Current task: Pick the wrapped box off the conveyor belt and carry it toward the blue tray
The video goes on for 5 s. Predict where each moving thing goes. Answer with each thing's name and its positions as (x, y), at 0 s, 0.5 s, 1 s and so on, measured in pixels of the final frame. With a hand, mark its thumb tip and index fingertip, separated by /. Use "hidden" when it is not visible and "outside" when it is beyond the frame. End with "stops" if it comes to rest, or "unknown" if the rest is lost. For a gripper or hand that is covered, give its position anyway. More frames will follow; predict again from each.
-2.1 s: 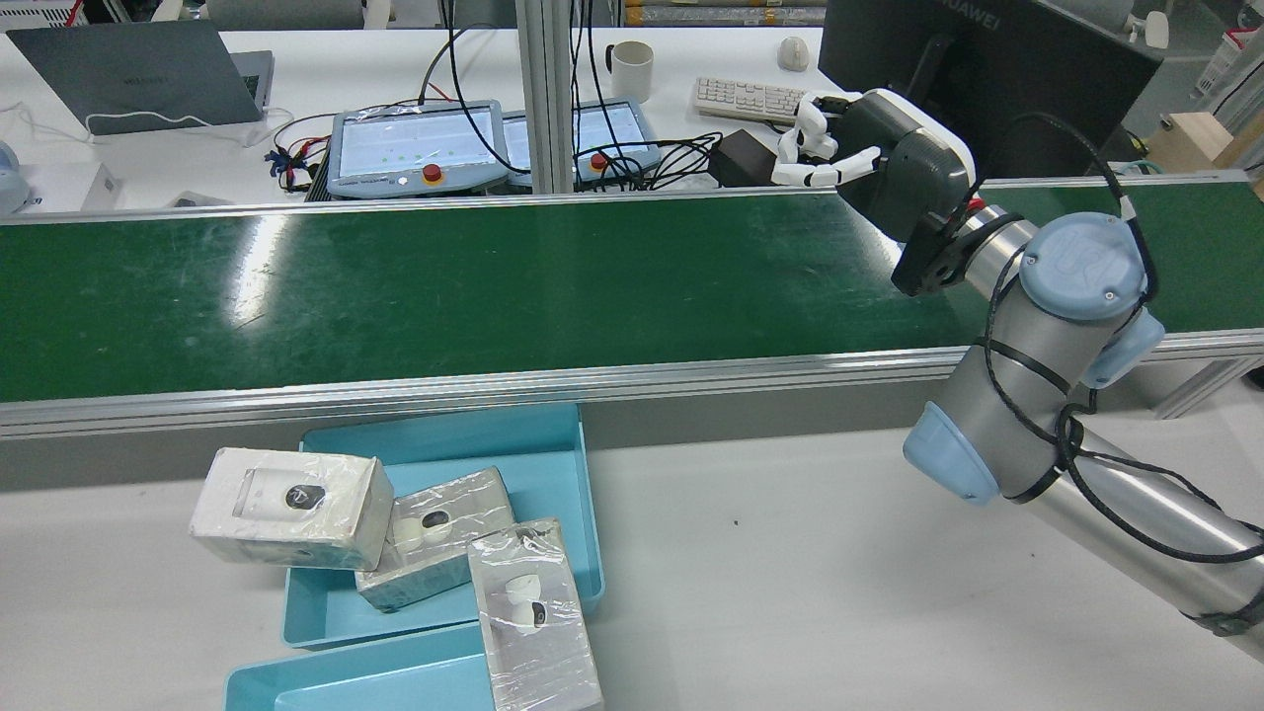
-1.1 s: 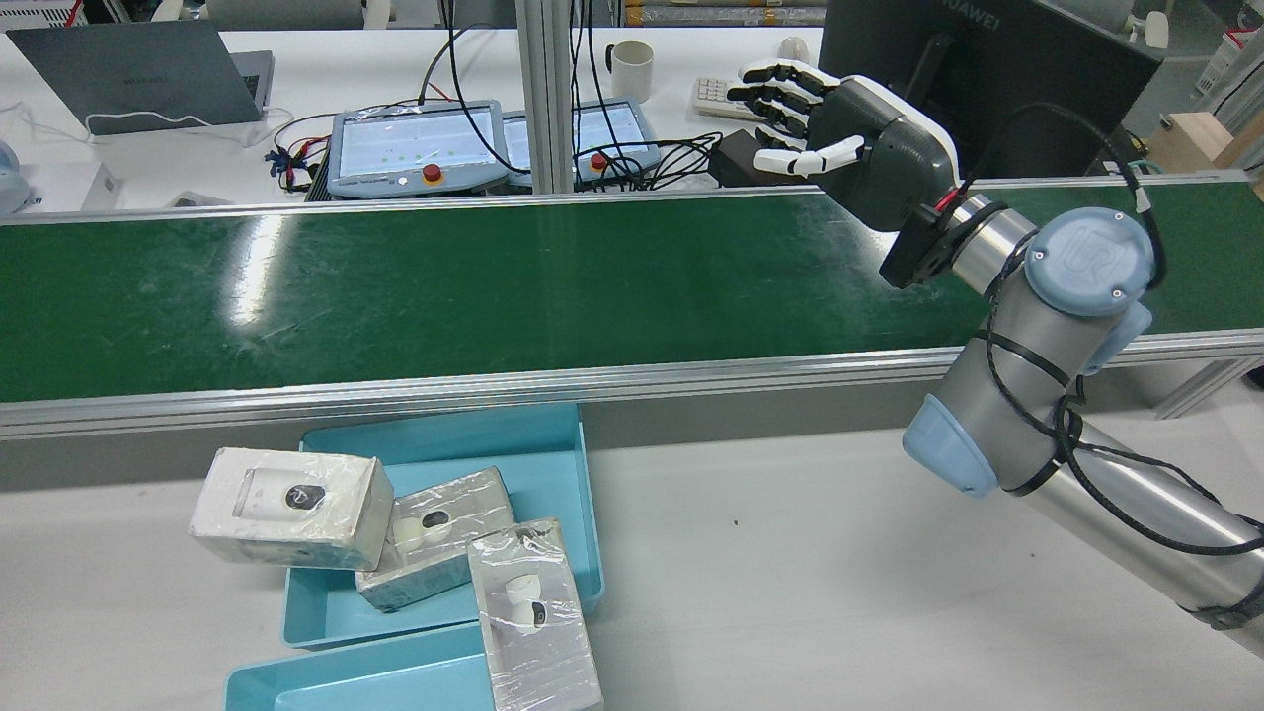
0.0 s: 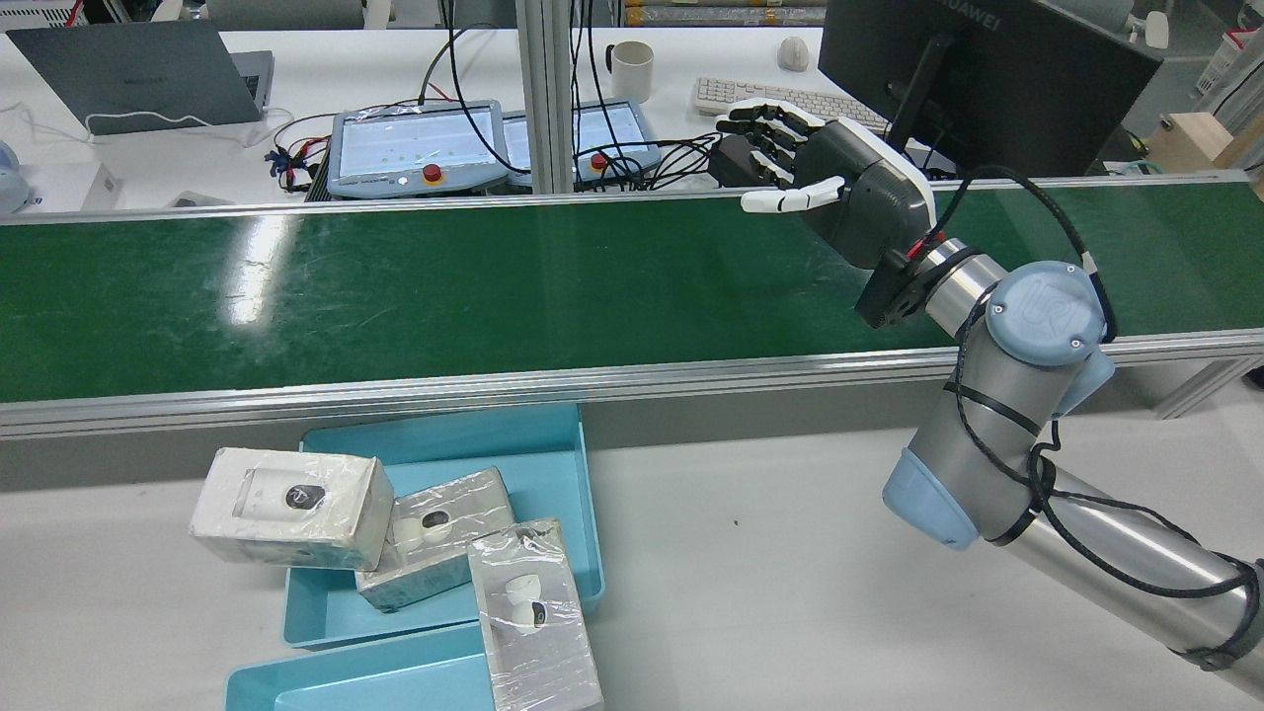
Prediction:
plastic-wrapped white box: hidden hidden (2, 273) (6, 267) (12, 255) (24, 244) (44, 238) (70, 236) (96, 234) (127, 232) (160, 231)
black and white robot hand: (741, 201)/(725, 115) (742, 191)/(730, 105) (743, 180)/(735, 95) (745, 170)/(739, 83) (733, 174)/(727, 93) (724, 171)/(721, 89) (719, 175)/(715, 92) (715, 180)/(710, 100) (711, 184)/(705, 108) (701, 182)/(697, 103) (688, 177)/(687, 91)

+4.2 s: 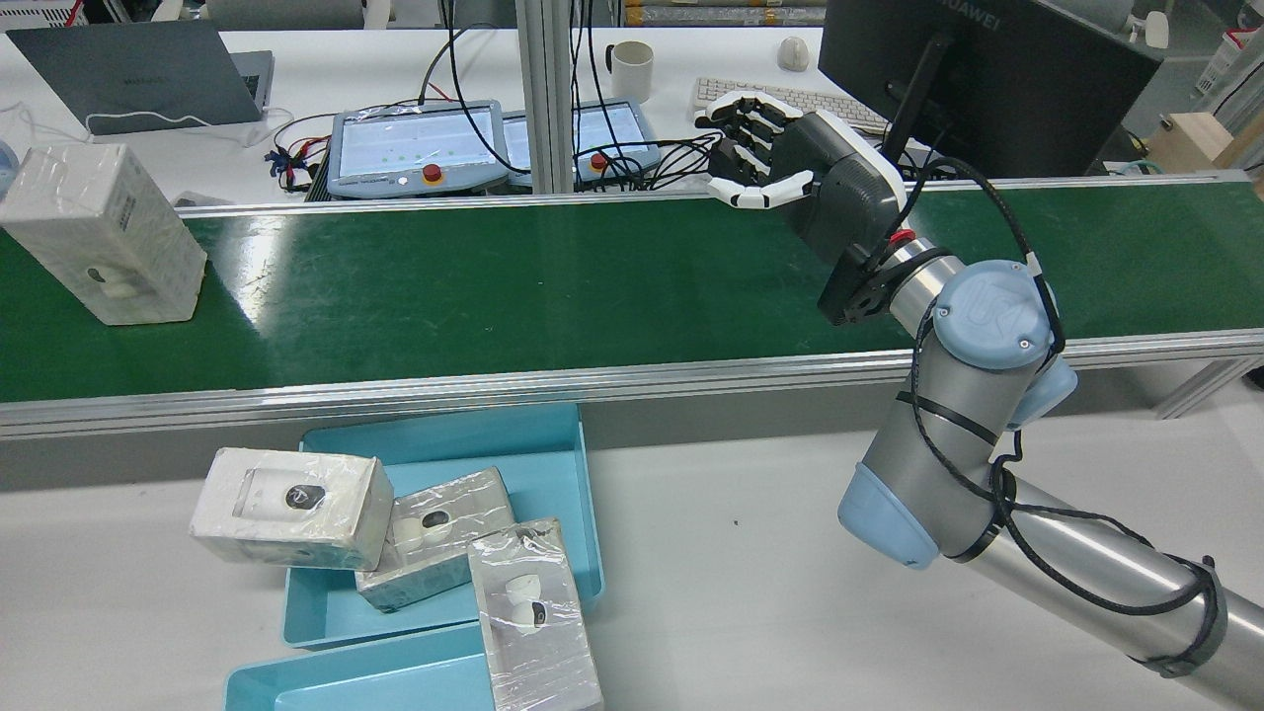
plastic-wrapped white box: (107, 233) (140, 232) (173, 230) (206, 229) (239, 227) (269, 227) (301, 225) (333, 223) (367, 223) (399, 222) (430, 221)
black and white robot hand: (709, 186)/(703, 111) (696, 180)/(693, 99) (682, 174)/(683, 87) (675, 171)/(678, 79) (698, 175)/(701, 89) (744, 170)/(747, 99) (752, 162)/(747, 108) (757, 164)/(747, 113) (758, 167)/(747, 116) (752, 176)/(743, 123) (717, 190)/(717, 113)

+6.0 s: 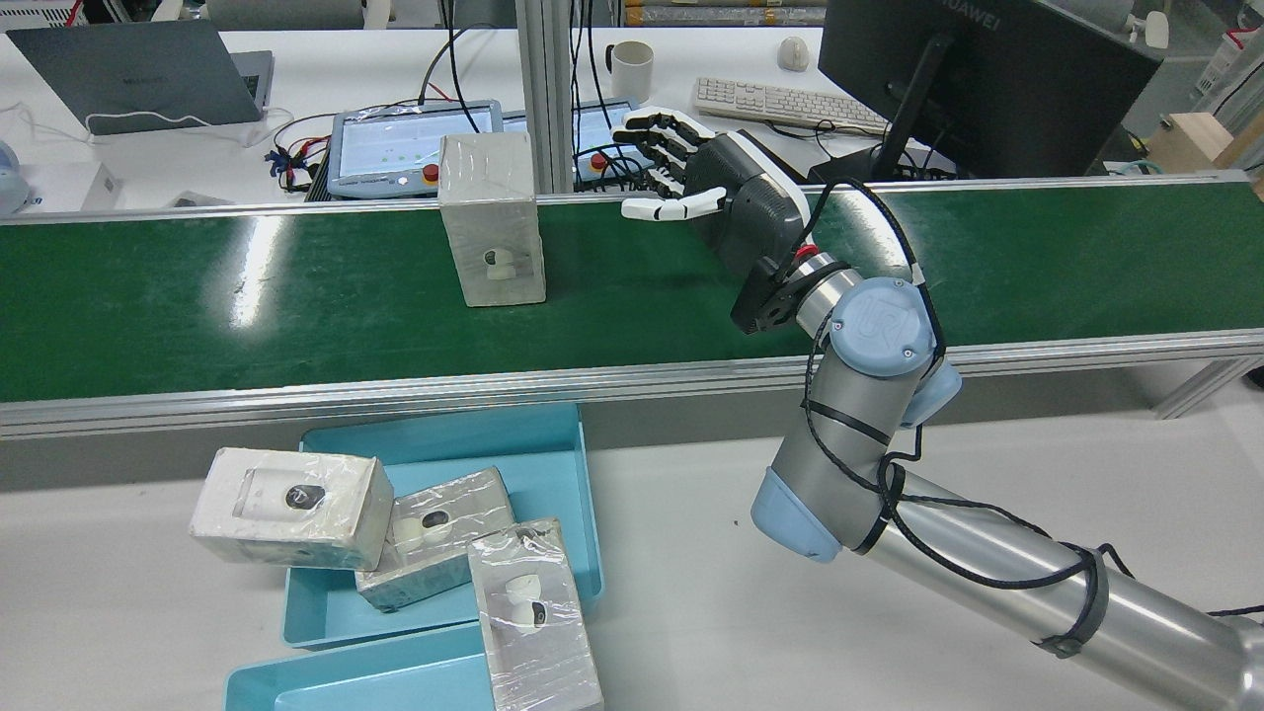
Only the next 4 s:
plastic-wrapped white box: (492, 219) (523, 218) (555, 216) (578, 212) (586, 207) (575, 196) (540, 280) (499, 388) (474, 452)
black and white robot hand: (622, 207)/(624, 122) (599, 220)/(601, 129) (594, 231)/(592, 137) (585, 228)/(589, 137) (583, 238)/(590, 136) (575, 241)/(583, 119) (542, 328)/(544, 199) (503, 436)/(498, 304) (480, 502)/(470, 367)

